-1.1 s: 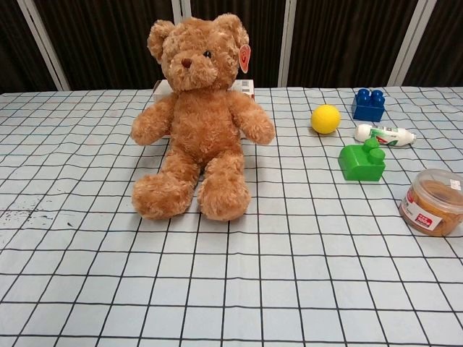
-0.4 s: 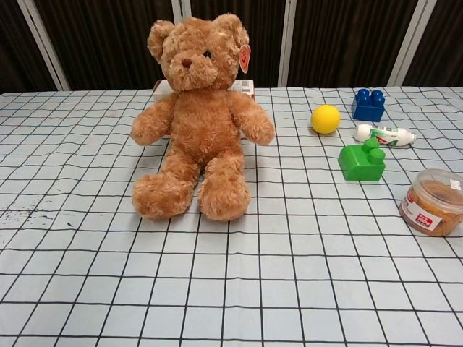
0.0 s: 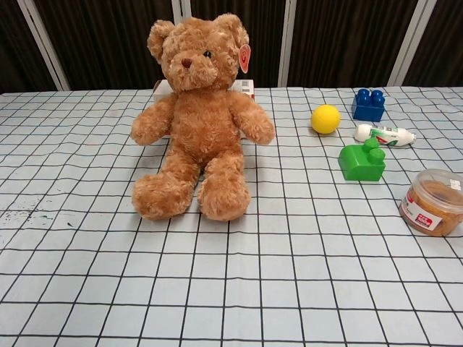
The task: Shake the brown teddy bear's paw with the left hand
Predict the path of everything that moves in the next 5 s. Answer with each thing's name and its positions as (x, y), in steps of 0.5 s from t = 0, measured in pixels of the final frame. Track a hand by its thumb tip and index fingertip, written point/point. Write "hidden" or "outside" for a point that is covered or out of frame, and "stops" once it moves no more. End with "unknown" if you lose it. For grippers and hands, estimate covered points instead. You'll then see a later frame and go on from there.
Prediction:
brown teddy bear: (202, 121) (202, 121) (202, 121) (202, 121) (202, 121) (202, 121) (199, 121) (198, 121) (201, 122) (204, 122) (187, 122)
five-fingered robot hand: outside (1, 124)/(6, 110) (103, 120)/(103, 102) (154, 126)/(152, 108) (164, 127)/(161, 108) (160, 119)/(157, 108) (155, 125)/(152, 114) (153, 122)/(148, 114) (156, 119)/(152, 110) (160, 121)/(154, 111) (144, 133)/(141, 121)

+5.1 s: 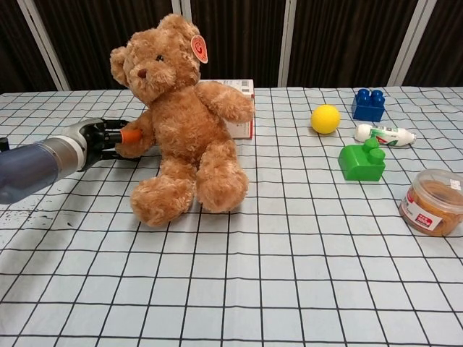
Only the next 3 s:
brown teddy bear: (184, 121) (207, 121) (201, 123) (194, 124) (198, 124) (197, 124) (190, 124)
five-fingered robot hand: (141, 135)/(139, 124) (158, 111)/(155, 99) (154, 114)/(150, 103) (150, 117)/(146, 106) (157, 115)/(152, 104) (162, 119)/(143, 96) (83, 110)/(63, 59)

